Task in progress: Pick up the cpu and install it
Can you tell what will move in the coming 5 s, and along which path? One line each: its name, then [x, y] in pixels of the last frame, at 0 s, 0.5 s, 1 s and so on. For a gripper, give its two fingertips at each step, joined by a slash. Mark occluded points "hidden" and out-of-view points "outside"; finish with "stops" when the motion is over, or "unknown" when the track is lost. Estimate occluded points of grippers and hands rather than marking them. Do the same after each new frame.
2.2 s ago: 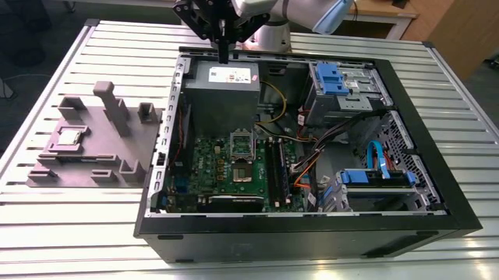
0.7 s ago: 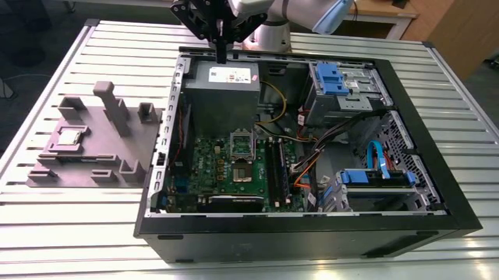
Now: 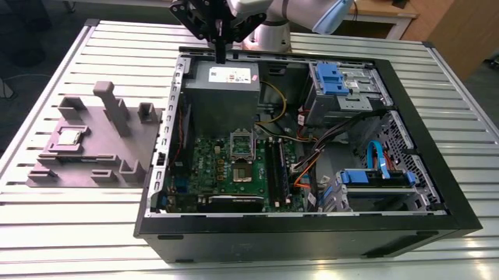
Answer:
gripper: [222, 62]/[222, 62] [221, 62]/[221, 62] [220, 62]/[220, 62] [218, 62]/[218, 62] [217, 62]/[217, 62] [217, 62]/[217, 62] [213, 63]/[213, 63] stops

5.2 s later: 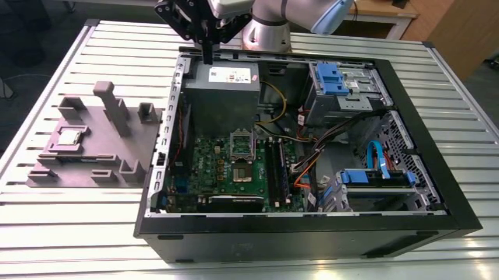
gripper: [210, 63]/[209, 63] [206, 64]/[206, 64] [205, 64]/[205, 64] [205, 64]/[205, 64] [204, 64]/[204, 64] [203, 64]/[203, 64] [202, 64]/[202, 64] stops

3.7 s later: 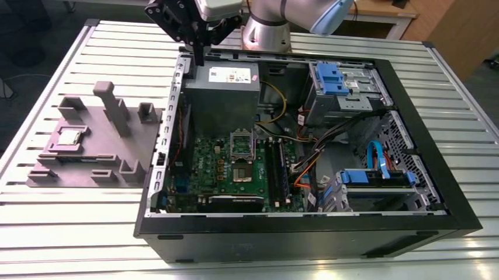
gripper: [201, 64]/[201, 64] [200, 65]/[200, 65] [200, 65]/[199, 65] [199, 65]/[199, 65] [198, 65]/[198, 65] [197, 65]/[197, 65] [196, 65]/[195, 65] [193, 66]/[193, 66] stops

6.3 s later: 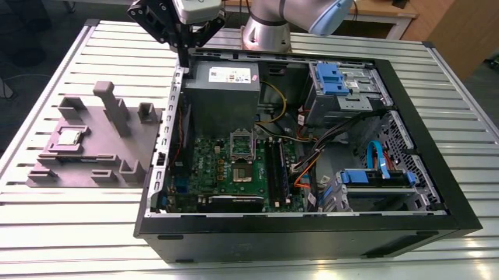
gripper: [186, 66]/[186, 66] [185, 66]/[185, 66] [184, 66]/[184, 66] [183, 67]/[183, 67] [182, 67]/[182, 67] [181, 67]/[181, 67] [180, 67]/[180, 67] [178, 67]/[178, 67] stops

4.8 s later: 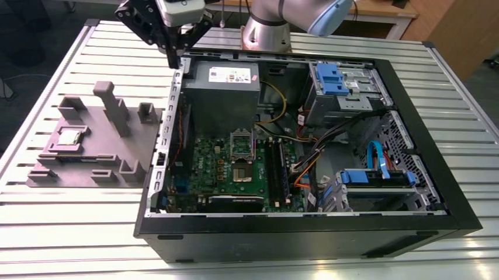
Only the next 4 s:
gripper: [176, 68]/[176, 68] [175, 68]/[175, 68] [173, 68]/[173, 68] [169, 68]/[169, 68] [166, 68]/[166, 68] [166, 68]/[165, 68] [164, 68]/[164, 68] [159, 68]/[159, 68] [151, 68]/[151, 68]

